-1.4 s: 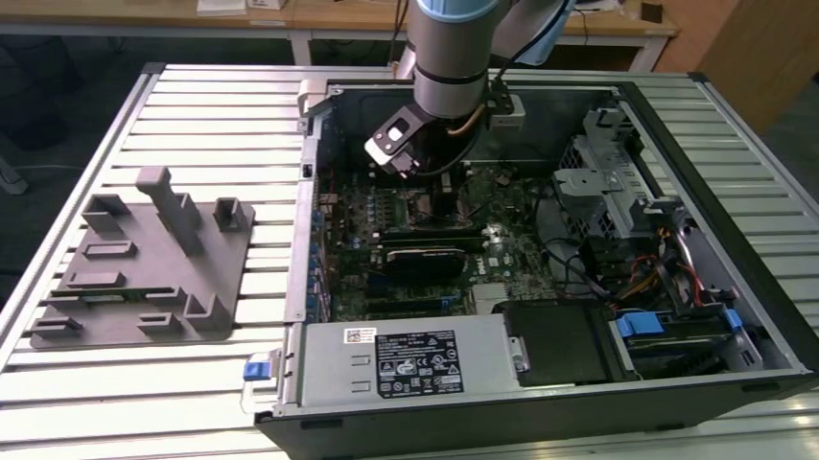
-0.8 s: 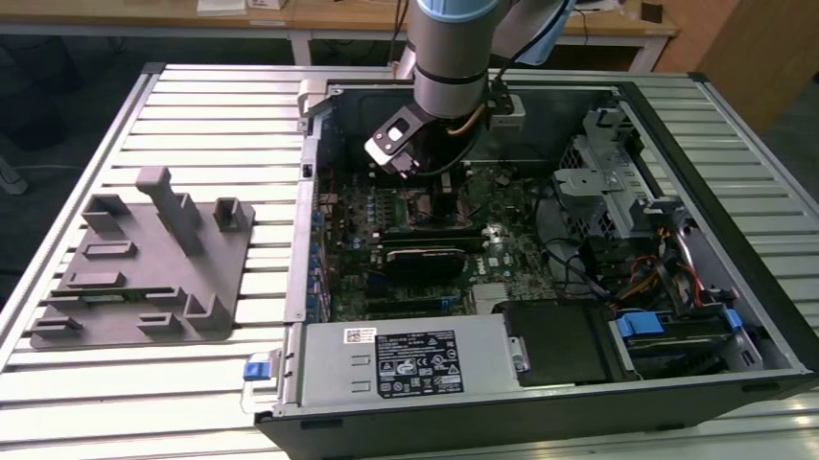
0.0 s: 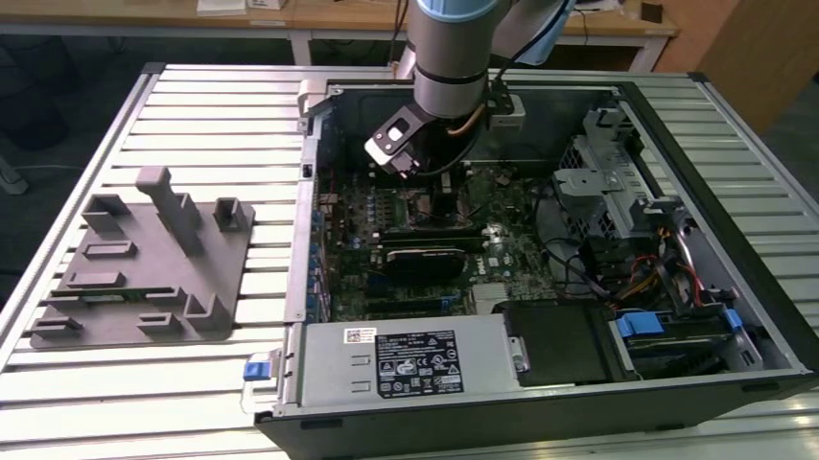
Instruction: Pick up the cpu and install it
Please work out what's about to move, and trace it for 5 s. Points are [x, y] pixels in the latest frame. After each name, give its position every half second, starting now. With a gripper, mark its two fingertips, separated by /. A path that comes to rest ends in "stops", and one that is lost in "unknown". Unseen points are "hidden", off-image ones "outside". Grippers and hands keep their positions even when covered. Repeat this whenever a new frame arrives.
gripper: [435, 219]/[433, 197] [436, 219]/[433, 197] [436, 219]/[433, 197] [436, 219]/[433, 197] [436, 220]/[433, 195] [436, 220]/[433, 194] [436, 216]/[433, 190] [437, 211]/[434, 185] [437, 207]/[435, 184] [437, 202]/[435, 189] [436, 196]/[436, 192]

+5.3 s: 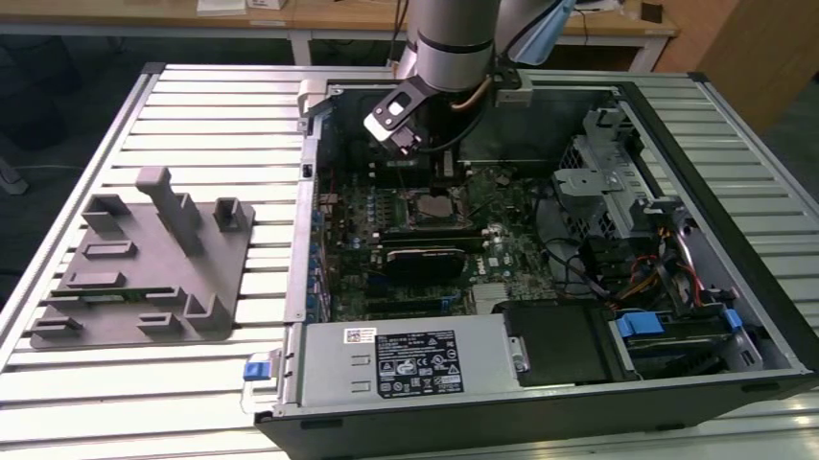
gripper: [436, 194]/[436, 193] [437, 193]/[437, 192] [437, 193]/[437, 193] [437, 194]/[437, 193] [437, 194]/[437, 194] [437, 194]/[437, 194] [437, 194]/[437, 194] [438, 191]/[438, 191] [438, 186]/[438, 186] [439, 180]/[439, 180] [440, 175]/[440, 175]

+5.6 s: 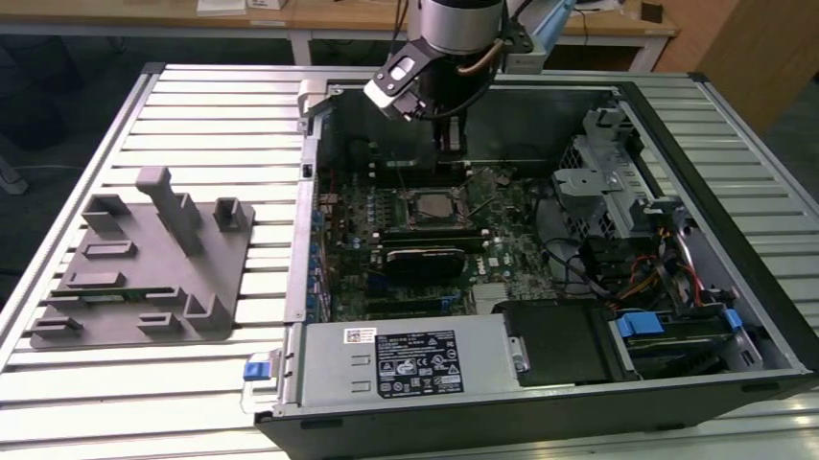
gripper: [441, 172]/[441, 172] [441, 172]/[441, 172] [446, 172]/[446, 172] [453, 172]/[453, 172] [461, 172]/[461, 172] [471, 172]/[471, 171] [479, 172]/[479, 171] [487, 172]/[487, 171] [495, 171]/[494, 171] [502, 171]/[502, 171] [504, 171]/[504, 171]

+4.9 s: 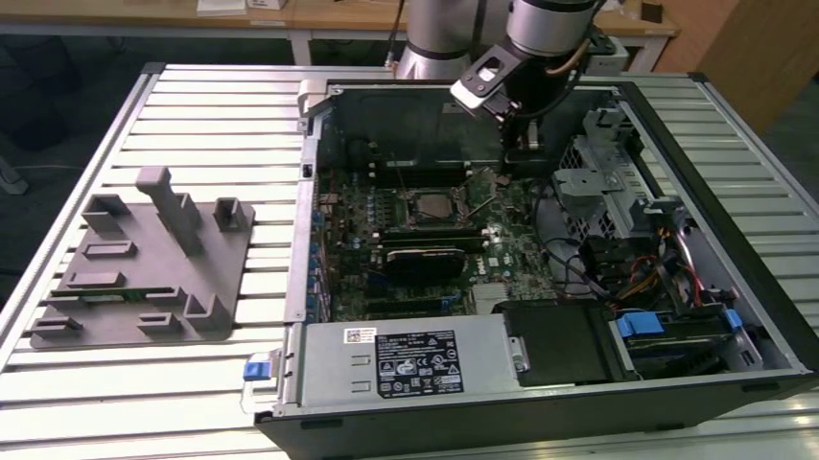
metal CPU socket cover: [481, 193] [481, 193] [481, 193] [481, 193] [481, 193] [481, 193] [481, 193] [479, 191] [474, 189] [467, 188] [455, 192]
gripper: [504, 171]/[504, 171] [508, 172]/[508, 172] [509, 174]/[509, 174] [508, 178]/[508, 177] [507, 182]/[507, 181] [506, 184]/[506, 184] [502, 185]/[502, 184] [498, 185]/[498, 184] [491, 185]/[491, 185] [482, 185]/[482, 185] [473, 185]/[473, 185]

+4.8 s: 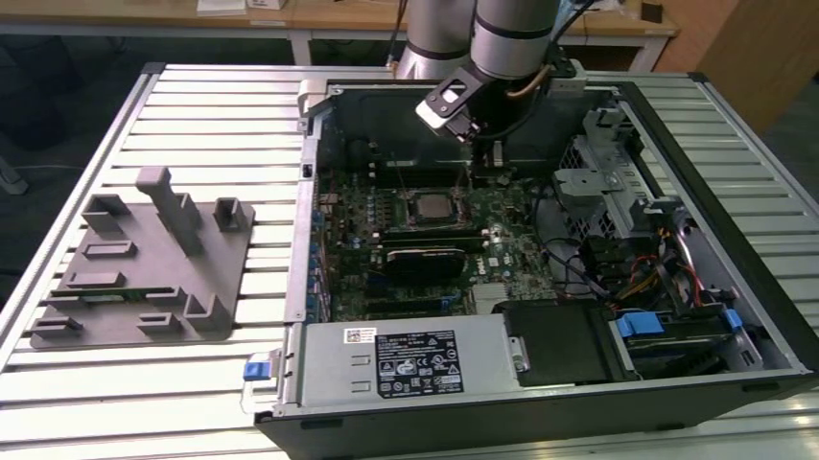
metal CPU socket cover: [462, 187] [444, 200] [436, 206] stops
gripper: [477, 185]/[477, 185] [468, 186]/[468, 185] [465, 186]/[465, 185] [465, 186]/[465, 185] [462, 186]/[462, 186] [455, 187]/[455, 187] [451, 188]/[451, 188] stops

